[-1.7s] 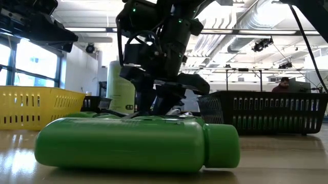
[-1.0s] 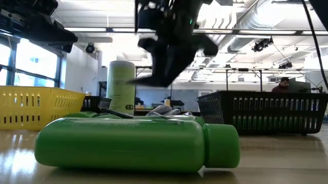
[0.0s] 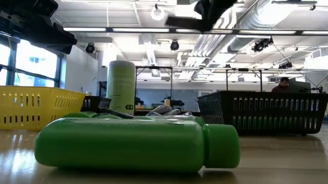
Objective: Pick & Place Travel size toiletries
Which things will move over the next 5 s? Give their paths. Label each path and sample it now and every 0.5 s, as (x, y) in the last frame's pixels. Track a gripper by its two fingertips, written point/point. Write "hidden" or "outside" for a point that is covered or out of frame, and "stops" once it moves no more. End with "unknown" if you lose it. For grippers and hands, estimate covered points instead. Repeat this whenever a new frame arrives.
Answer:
dark flat toiletry tube: (188, 24) (215, 66) (226, 81) (230, 88) (230, 90) hidden hidden hidden hidden hidden hidden
robot's right gripper: (209, 32)/(204, 35) (234, 73)/(229, 75) (250, 91)/(247, 91) (250, 88)/(247, 90) (254, 106)/(250, 105) (251, 107)/(246, 106) (238, 87)/(233, 88) (193, 53)/(191, 53) (173, 29)/(173, 31) (171, 24)/(171, 26) (170, 21)/(170, 24)

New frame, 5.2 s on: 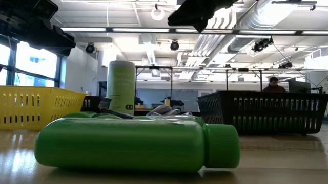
robot's right gripper: (167, 20)/(167, 23) (165, 25)/(165, 28) (164, 5)/(164, 9) outside outside (148, 13)/(144, 24) (161, 13)/(150, 38) (183, 85)/(162, 90) (197, 148)/(169, 137) (191, 145)/(164, 134) (188, 143)/(166, 135)

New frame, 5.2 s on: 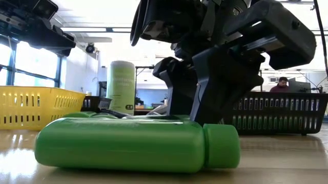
small green bottle: (163, 130) (162, 86) (188, 8) (202, 1) (226, 45) (239, 71) (249, 88) (254, 100) (256, 104) hidden hidden
robot's right gripper: (187, 142)/(168, 135) (181, 93)/(167, 96) (200, 7)/(191, 22) outside/(202, 9) (235, 43)/(226, 51) (258, 100)/(249, 99) (259, 102)/(250, 101) (262, 103)/(251, 102) (252, 78)/(242, 82) outside/(191, 10) outside

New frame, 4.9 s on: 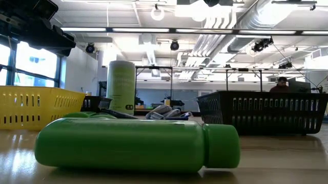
robot's right gripper: outside outside/(165, 4) (161, 9)/(165, 15) (164, 14)/(166, 20) (161, 7)/(164, 13) (158, 8)/(161, 16) (157, 44)/(158, 48) (152, 40)/(153, 44) (151, 73)/(155, 75) (153, 108)/(158, 106) (149, 111)/(155, 110)

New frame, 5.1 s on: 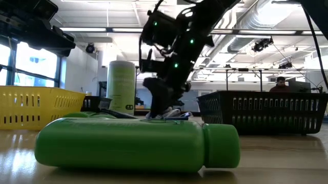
robot's right gripper: (151, 117)/(157, 114) (152, 120)/(155, 118) (153, 117)/(153, 116) (149, 79)/(149, 79) (150, 80)/(150, 81) (150, 84)/(152, 85) (160, 90)/(162, 91) (172, 96)/(172, 96) (169, 108)/(169, 107) (163, 116)/(163, 114) (162, 122)/(163, 119)

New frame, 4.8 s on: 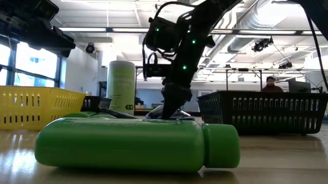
robot's left gripper: (74, 46)/(74, 46) (74, 46)/(74, 46) (74, 46)/(74, 46) (74, 45)/(74, 45) (75, 44)/(75, 44) (75, 45)/(75, 45) (75, 45)/(75, 45) (78, 37)/(78, 37) (95, 47)/(95, 47) (126, 57)/(126, 57) (127, 76)/(127, 76)
robot's right gripper: (162, 121)/(162, 119) (163, 122)/(163, 120) (164, 122)/(164, 121) (157, 97)/(157, 97) (146, 51)/(146, 51) (145, 53)/(145, 53) (165, 53)/(165, 53) (189, 54)/(189, 54) (222, 33)/(222, 33) (231, 29)/(231, 29) (230, 32)/(230, 32)

